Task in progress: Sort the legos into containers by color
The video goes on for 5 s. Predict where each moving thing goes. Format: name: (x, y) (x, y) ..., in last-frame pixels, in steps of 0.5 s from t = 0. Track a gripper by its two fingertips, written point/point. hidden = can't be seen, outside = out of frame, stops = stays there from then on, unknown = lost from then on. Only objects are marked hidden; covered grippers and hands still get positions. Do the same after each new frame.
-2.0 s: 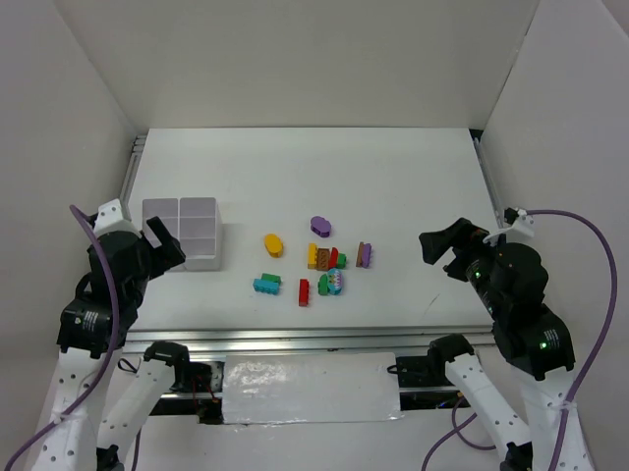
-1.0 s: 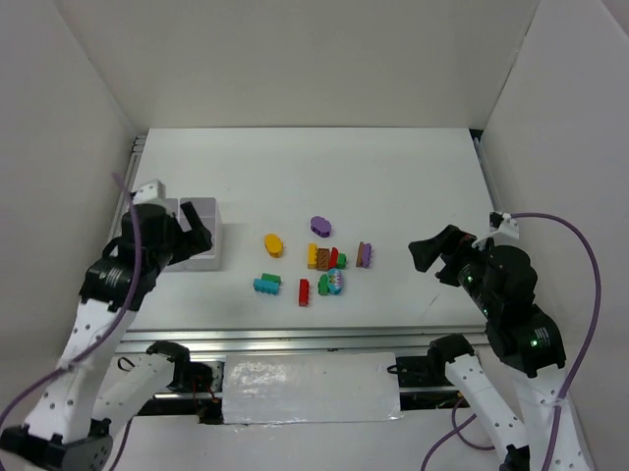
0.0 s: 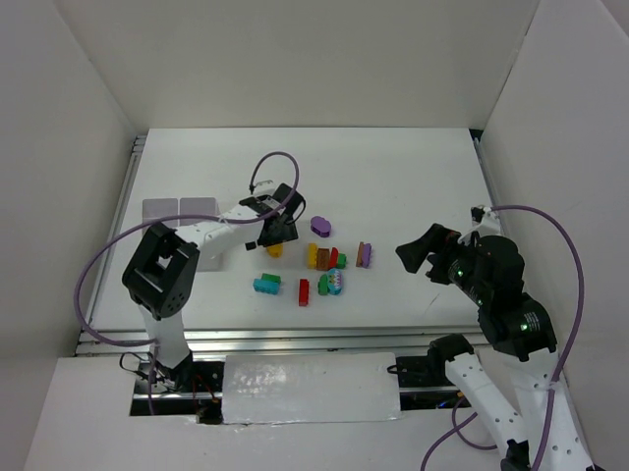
yellow oval lego: (273, 245) (273, 245) (223, 228) (172, 210) (159, 205) (161, 206) (162, 206) (163, 207) (164, 207) (168, 208) (168, 213)
robot's left gripper: (255, 244)/(283, 237) (264, 246)/(282, 241) (243, 210)/(260, 203) (138, 207)/(146, 190) (147, 204)/(152, 188) (148, 204)/(152, 188) (151, 212)/(155, 196) (152, 213)/(156, 197) (151, 211)/(155, 195) stops
robot's right gripper: (398, 248)/(428, 256) (395, 249)/(425, 257) (394, 249)/(424, 256) (391, 250)/(420, 256) (390, 250)/(418, 256) stops

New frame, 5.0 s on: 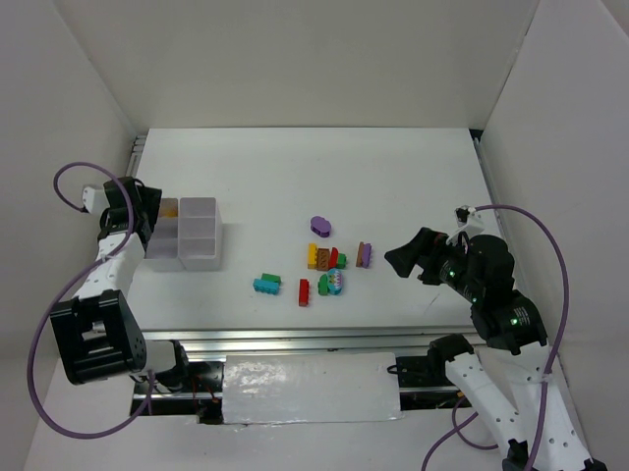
yellow rectangular lego: (312, 256) (312, 256) (312, 256) (312, 256) (309, 256) (291, 243) (243, 208) (170, 201) (159, 203) (160, 206) (162, 209)
robot's left gripper: (150, 213)/(155, 191) (210, 171)/(236, 152) (288, 237)/(316, 239) (298, 249)/(320, 252) (299, 253)/(315, 256) (301, 255)/(309, 256) (234, 198)/(243, 194) (152, 198)/(156, 189) (155, 203)/(157, 194) (155, 209)/(156, 200) (155, 216)/(158, 195)

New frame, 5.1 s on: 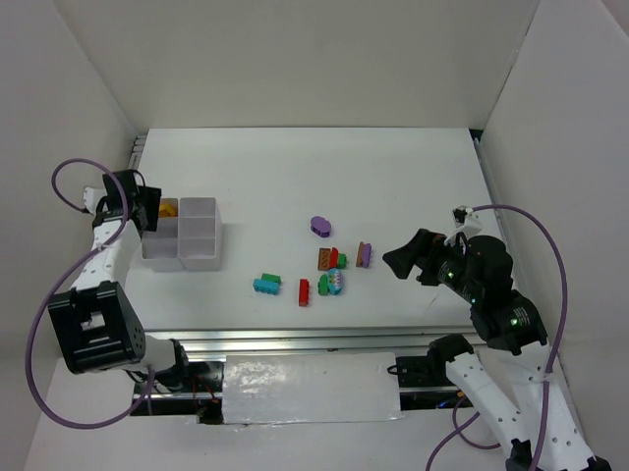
purple oval lego: (320, 227) (320, 227) (320, 227) (320, 227) (320, 227) (320, 227) (321, 227) (324, 229) (325, 229) (282, 224) (230, 219)
robot's left gripper: (154, 215)/(157, 195) (156, 197)/(174, 173) (221, 232)/(252, 224) (273, 218)/(303, 215) (297, 227)/(324, 214) (306, 232)/(328, 219) (304, 229)/(322, 218) (314, 226)/(325, 219) (314, 225)/(325, 219) (295, 221)/(307, 216) (244, 205)/(257, 198)

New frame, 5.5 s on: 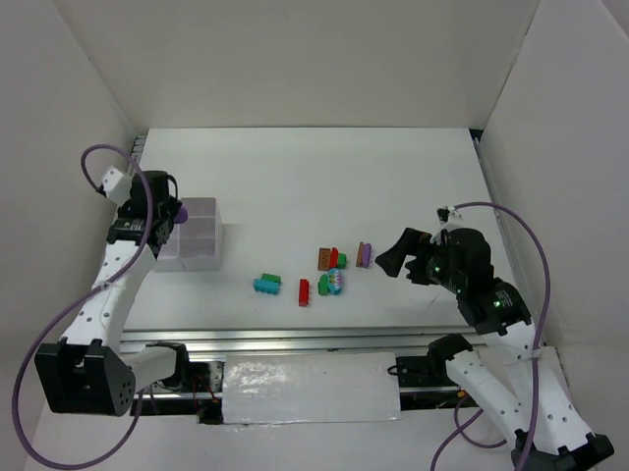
purple oval lego: (179, 214) (171, 218) (162, 223) (163, 225) (164, 230) (164, 235) (164, 235) hidden hidden (164, 235) (164, 235)
thin brown lego plate: (360, 254) (360, 254) (360, 254) (360, 254) (360, 254) (360, 254) (360, 254) (360, 255) (362, 254) (354, 235) (345, 235)
purple curved lego: (367, 255) (367, 255) (367, 255) (367, 255) (367, 255) (367, 255) (367, 255) (367, 256) (368, 256) (361, 238) (352, 240)
robot's left gripper: (159, 213)/(168, 201) (139, 216)/(146, 203) (142, 224)/(149, 211) (143, 229)/(150, 216) (144, 233)/(152, 216) (135, 231)/(150, 202) (183, 222)/(213, 205) (184, 247)/(216, 236) (195, 247)/(226, 238) (295, 264)/(320, 271) (332, 243)/(354, 252)
robot's right gripper: (377, 258)/(405, 264) (375, 260)/(404, 265) (374, 261)/(403, 265) (376, 260)/(404, 265) (376, 260)/(404, 265) (376, 258)/(405, 263) (366, 250)/(396, 259) (359, 249)/(380, 255) (363, 251)/(375, 255) (356, 228)/(369, 233) (346, 232)/(359, 236)

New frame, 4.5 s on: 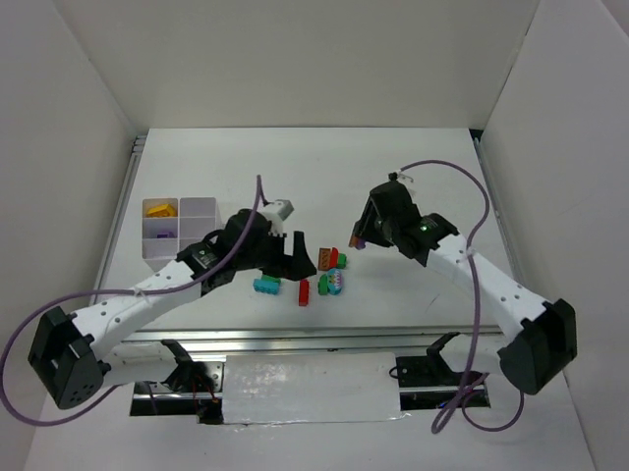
thin brown lego plate: (355, 235) (345, 235) (341, 235) (336, 239) (331, 262) (329, 266) (327, 274) (327, 276) (328, 276) (325, 273) (293, 250)
purple curved lego: (362, 237) (352, 240) (348, 240) (344, 243) (339, 266) (338, 271) (336, 279) stops
robot's left gripper: (290, 263)/(315, 269) (331, 244)/(353, 253) (343, 244)/(353, 248) (336, 249)/(343, 255) (337, 273)/(339, 281) (332, 273)/(335, 283) (327, 268)/(333, 282) (328, 275)/(330, 283) (328, 272)/(330, 281) (327, 272)/(329, 281) (307, 254)/(310, 262)
robot's right gripper: (356, 230)/(369, 234) (346, 231)/(359, 236) (343, 232)/(356, 236) (353, 241)/(374, 235) (334, 260)/(337, 252) (333, 266)/(335, 256) (331, 274)/(333, 264) (329, 276)/(331, 266) (330, 283)/(331, 265) (333, 278)/(334, 267) (337, 286)/(336, 274)

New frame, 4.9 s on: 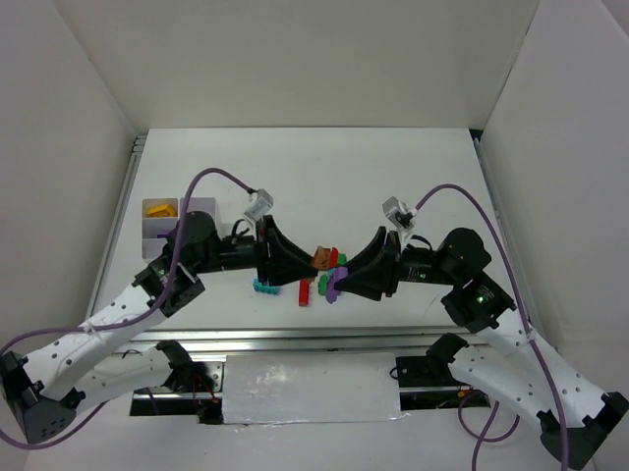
thin brown lego plate: (317, 264) (221, 210) (166, 245) (166, 247) (162, 243) (161, 245) (166, 254) (166, 256) hidden hidden (166, 256)
purple curved lego: (336, 285) (346, 271) (350, 264) (353, 267) (356, 268) (355, 269) (354, 270) (350, 268) (337, 263) stops
robot's left gripper: (316, 263)/(318, 271) (232, 213)/(242, 210) (157, 251)/(160, 238) (162, 249)/(162, 238) (158, 247)/(157, 236) (156, 249)/(155, 238) (159, 257)/(157, 238) (161, 236)/(164, 211) (276, 232)/(282, 244) (323, 270)/(321, 288) (331, 267)/(332, 282)
robot's right gripper: (335, 283)/(335, 271) (343, 269)/(347, 259) (348, 259)/(355, 252) (351, 262)/(358, 255) (352, 263)/(359, 256) (351, 265)/(358, 257) (351, 265)/(358, 258) (349, 263)/(356, 256) (336, 258)/(339, 251) stops

